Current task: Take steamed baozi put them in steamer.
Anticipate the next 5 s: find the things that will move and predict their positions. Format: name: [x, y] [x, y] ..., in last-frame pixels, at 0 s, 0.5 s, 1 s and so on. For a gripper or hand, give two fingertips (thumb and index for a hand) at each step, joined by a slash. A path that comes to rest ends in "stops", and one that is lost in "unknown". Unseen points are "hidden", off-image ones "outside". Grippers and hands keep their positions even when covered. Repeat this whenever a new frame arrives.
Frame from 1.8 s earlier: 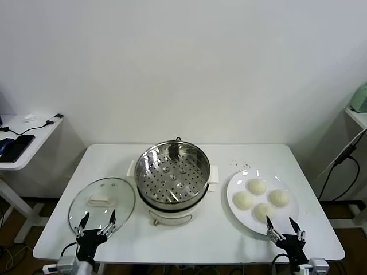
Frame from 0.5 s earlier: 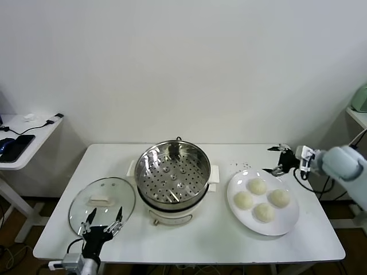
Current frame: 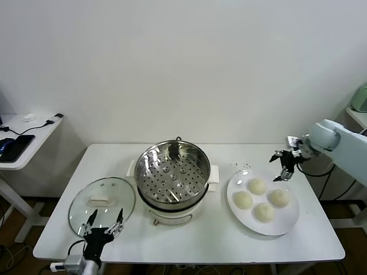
white baozi: [257, 186] [257, 186] [257, 182] [249, 172] [215, 147] [188, 154] [181, 157] [178, 159] [175, 160] stops
robot's left gripper: [96, 208]/[121, 207] [97, 210]/[122, 208] [98, 211]/[123, 210] [99, 209]/[124, 208] [100, 206]/[125, 206] [102, 205]/[127, 204] [103, 205]/[128, 205] [103, 205]/[128, 205] [100, 203]/[126, 202] [100, 204]/[125, 203] [99, 207]/[124, 205]
robot's right gripper: [268, 168]/[271, 187] [259, 177]/[262, 194] [257, 179]/[259, 194] [244, 153]/[248, 169] [192, 147]/[207, 160] [174, 155]/[191, 161] [168, 158]/[185, 163] [170, 152]/[190, 159] [218, 140]/[232, 157] [247, 173]/[254, 193] [250, 187]/[254, 207]

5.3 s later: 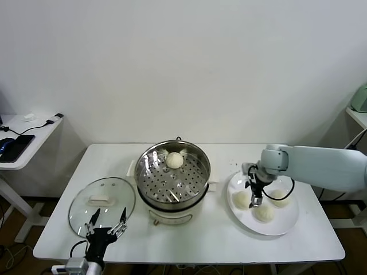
white baozi: [243, 200] [244, 199] [244, 198] [229, 163] [178, 150] [160, 171] [155, 174] stops
human hand: outside outside outside outside [1, 154]/[11, 155] [15, 144]/[24, 152] [13, 148]/[23, 152] outside outside outside outside
robot's left gripper: [99, 207]/[124, 206] [100, 208]/[125, 207] [100, 207]/[125, 206] [102, 203]/[128, 203] [103, 200]/[128, 200] [101, 200]/[127, 199] [101, 199]/[127, 199] [101, 197]/[127, 197] [103, 196]/[128, 196] [102, 200]/[127, 199] [101, 203]/[126, 202]
robot's right gripper: [245, 189]/[248, 209] [245, 192]/[247, 210] [245, 187]/[248, 201] [222, 142]/[224, 157] [175, 149]/[176, 165] [160, 165]/[161, 180] [156, 165]/[157, 184] [177, 148]/[180, 167] [248, 156]/[254, 177] [268, 191]/[275, 213] [266, 199]/[271, 220]

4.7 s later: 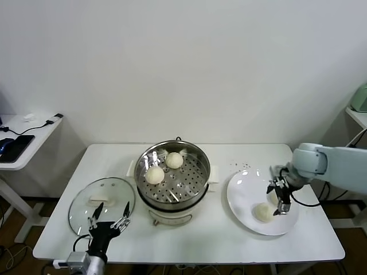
white baozi: [264, 212] [264, 212] [265, 211] [260, 194] [220, 166] [190, 178] [173, 191] [170, 192] stops
robot's left gripper: [102, 201]/[127, 200] [101, 204]/[126, 203] [101, 204]/[126, 203] [101, 203]/[127, 202] [101, 202]/[127, 202] [99, 204]/[125, 204] [98, 205]/[124, 205] [98, 206]/[124, 205] [99, 204]/[125, 204] [98, 204]/[124, 204] [98, 211]/[123, 210]
robot's right gripper: [269, 197]/[274, 218] [264, 201]/[269, 222] [263, 205]/[267, 222] [257, 186]/[263, 202] [208, 155]/[221, 169] [174, 183]/[192, 188] [163, 192]/[181, 194] [159, 188]/[182, 191] [199, 148]/[220, 160] [269, 163]/[281, 183] [281, 184]/[288, 204]

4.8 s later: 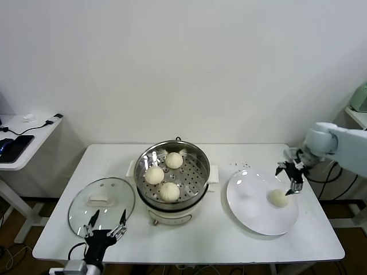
white baozi: [279, 198] [278, 193] [276, 189] [267, 183] [227, 174] [194, 168] [191, 173] stops
robot's left gripper: [98, 208]/[124, 208] [97, 212]/[123, 211] [97, 213]/[123, 212] [100, 210]/[126, 209] [101, 206]/[127, 205] [100, 206]/[126, 206] [100, 206]/[125, 206] [98, 207]/[124, 206] [96, 203]/[122, 202] [89, 196]/[114, 194] [86, 194]/[111, 192]
robot's right gripper: [278, 179]/[287, 199] [279, 188]/[286, 207] [278, 191]/[283, 206] [265, 169]/[270, 184] [214, 148]/[217, 165] [194, 163]/[197, 179] [192, 167]/[195, 183] [188, 163]/[192, 182] [185, 133]/[184, 154] [219, 105]/[205, 123] [252, 120]/[233, 130]

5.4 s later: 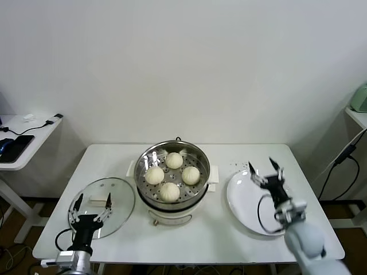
glass lid with white handle: [102, 207] [102, 207] [102, 207] [102, 207] [102, 207] [100, 206] [96, 205] [86, 194] [91, 175] [131, 169] [164, 171]
robot's left gripper: [81, 192]/[108, 191] [70, 188]/[97, 193] [84, 194]/[98, 205] [87, 195]/[96, 207] [91, 188]/[98, 199] [94, 189]/[99, 197] [96, 192]/[97, 194] [79, 181]/[80, 183] [75, 153]/[77, 154] [125, 149]/[125, 150] [163, 149]/[163, 150]
robot's right gripper: [268, 162]/[247, 166] [270, 191]/[249, 192] [271, 196]/[249, 195] [272, 200]/[250, 199] [273, 203]/[251, 201] [272, 203]/[250, 203] [271, 203]/[249, 203] [271, 203]/[249, 203] [271, 208]/[249, 207] [272, 208]/[249, 208] [277, 211]/[254, 210]

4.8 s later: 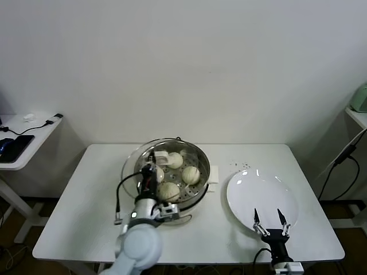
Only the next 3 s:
glass lid with white handle: [158, 171] [173, 172] stops
robot's left gripper: [151, 150]/[152, 151] [169, 150]/[170, 152] [168, 151]/[169, 153] [169, 152]/[170, 156] [167, 147]/[173, 161] [144, 144]/[163, 159] [96, 167]/[122, 172]

